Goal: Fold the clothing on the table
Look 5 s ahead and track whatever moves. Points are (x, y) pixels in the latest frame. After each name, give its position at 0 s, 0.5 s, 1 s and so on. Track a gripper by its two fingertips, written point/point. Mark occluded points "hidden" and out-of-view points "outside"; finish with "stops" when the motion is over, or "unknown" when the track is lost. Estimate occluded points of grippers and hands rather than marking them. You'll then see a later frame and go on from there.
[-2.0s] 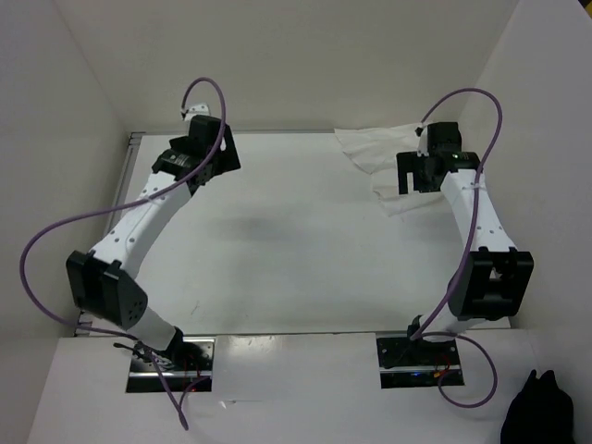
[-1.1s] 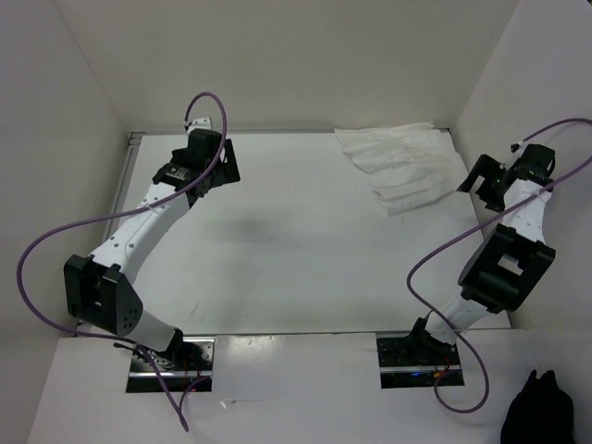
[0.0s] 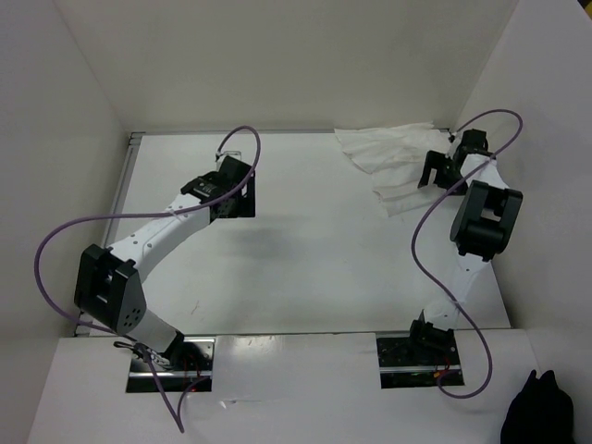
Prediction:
white pleated skirt: (404, 166) (370, 178) (342, 188) (344, 187) (344, 187) (341, 186) (313, 184) (306, 183) stops
robot's left gripper: (214, 210)/(244, 210) (212, 209)/(243, 208) (214, 206)/(245, 205) (284, 209)/(308, 209) (296, 214)/(299, 214) (281, 210)/(281, 210) (196, 186)/(196, 186) (267, 209)/(278, 202) (290, 233)/(302, 222) (286, 248)/(301, 236) (291, 240)/(291, 240)
robot's right gripper: (420, 187)/(446, 194) (406, 192)/(406, 192) (338, 201)/(359, 197) (394, 175)/(421, 174) (396, 179)/(422, 178) (397, 177)/(424, 174) (396, 191)/(424, 188) (384, 197)/(404, 197) (377, 189)/(397, 191) (375, 189)/(397, 191) (373, 195)/(396, 196)

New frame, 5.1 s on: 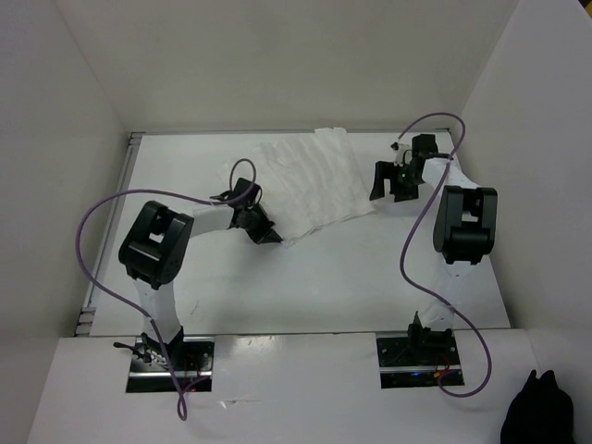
white pleated skirt: (302, 184) (290, 191) (290, 191) (290, 191) (289, 193) (292, 205) (302, 221) (307, 203) (301, 118) (298, 177) (319, 255)
robot's left gripper: (280, 240)/(280, 240) (242, 248)/(254, 236) (246, 252)/(255, 243) (253, 249)/(261, 242) (256, 247)/(256, 247) (249, 240)/(249, 240) (250, 251)/(250, 251) (257, 225)/(257, 225) (249, 104)/(249, 104) (245, 241)/(245, 241) (229, 257)/(229, 257)
robot's right gripper: (371, 199)/(394, 201) (348, 219)/(368, 223) (340, 228)/(355, 234) (341, 228)/(354, 232) (349, 231)/(349, 231) (363, 228)/(363, 228) (379, 233)/(379, 233) (375, 214)/(375, 214) (373, 108)/(373, 108) (369, 226)/(369, 226) (397, 240)/(397, 240)

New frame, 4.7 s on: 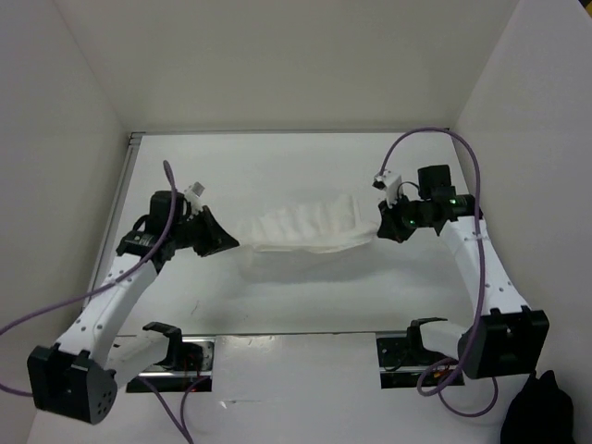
white pleated skirt: (306, 235) (327, 268) (327, 268) (328, 263) (324, 256) (315, 243) (306, 232) (297, 229) (289, 226) (278, 225) (278, 225)
robot's left gripper: (238, 243)/(238, 243) (229, 259)/(229, 259) (234, 258)/(235, 257) (292, 267)/(292, 267) (293, 281)/(293, 281) (268, 241)/(268, 241) (275, 198)/(275, 198) (291, 256)/(291, 256) (250, 228)/(250, 228) (251, 227)/(251, 227) (240, 261)/(249, 254)
robot's right gripper: (380, 233)/(380, 233) (398, 242)/(398, 242) (393, 237)/(393, 237) (391, 221)/(391, 221) (391, 217)/(391, 217) (388, 217)/(388, 217) (382, 220)/(410, 212) (389, 212)/(414, 204) (391, 201)/(418, 193) (377, 216)/(404, 206) (349, 240)/(368, 242)

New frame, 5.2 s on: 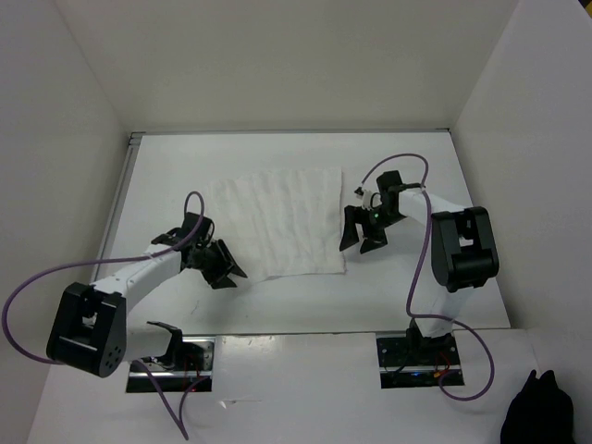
white pleated skirt: (278, 225) (278, 225) (278, 225) (278, 223) (278, 223) (278, 222) (277, 220) (278, 227) (278, 235) (280, 222) (280, 206)
robot's left gripper: (237, 284)/(246, 276) (230, 292)/(239, 284) (237, 284)/(244, 277) (237, 283)/(244, 276) (230, 289)/(240, 280) (239, 284)/(239, 284) (228, 266)/(228, 266) (223, 268)/(223, 268) (227, 253)/(227, 253) (225, 228)/(225, 228) (218, 202)/(218, 202)
robot's right gripper: (341, 249)/(360, 251) (333, 256)/(352, 257) (333, 258)/(349, 258) (339, 260)/(342, 260) (341, 260)/(341, 260) (341, 258)/(341, 258) (343, 247)/(343, 247) (346, 235)/(346, 235) (344, 240)/(344, 240) (336, 226)/(336, 226) (342, 199)/(342, 199)

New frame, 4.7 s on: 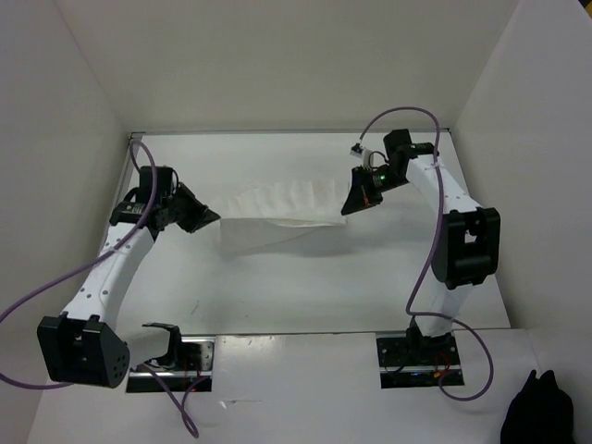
white pleated skirt: (281, 214) (278, 199) (275, 184) (275, 181) (275, 181) (275, 181) (275, 181) (275, 181) (276, 180) (277, 176) (278, 175)
robot's left gripper: (218, 216)/(218, 216) (219, 198)/(219, 198) (200, 171)/(211, 158) (219, 175)/(233, 163) (231, 183)/(245, 174) (208, 177)/(221, 167) (200, 180)/(211, 170) (213, 187)/(213, 187) (219, 189)/(219, 189) stops
robot's right gripper: (343, 213)/(343, 213) (339, 186)/(339, 186) (324, 131)/(343, 132) (328, 157)/(348, 151) (308, 146)/(321, 136) (294, 162)/(305, 152) (296, 160)/(307, 154) (304, 153)/(314, 148) (307, 158)/(309, 157) (309, 154)/(309, 154) (309, 138)/(309, 138)

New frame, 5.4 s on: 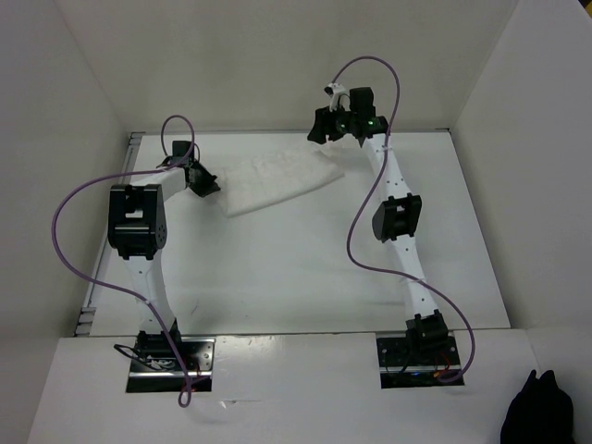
white pleated skirt: (277, 179) (275, 179) (272, 178) (272, 178) (272, 178) (272, 178) (272, 178) (272, 178) (282, 196) (289, 207) (292, 208)
robot's left gripper: (218, 189)/(218, 189) (216, 189)/(216, 189) (213, 160)/(218, 155) (262, 184)/(262, 184) (253, 194)/(253, 194) (255, 191)/(255, 191) (258, 200)/(258, 200) (257, 201)/(257, 201) (270, 217)/(270, 217) (295, 198)/(295, 198) (258, 240)/(258, 240)
robot's right gripper: (307, 139)/(319, 133) (311, 150)/(312, 150) (324, 152)/(324, 152) (319, 179)/(319, 179) (319, 181)/(319, 181) (307, 140)/(307, 141) (294, 144)/(294, 144) (319, 147)/(319, 147) (348, 105)/(350, 106) (362, 51)/(369, 51) (379, 77)/(387, 78)

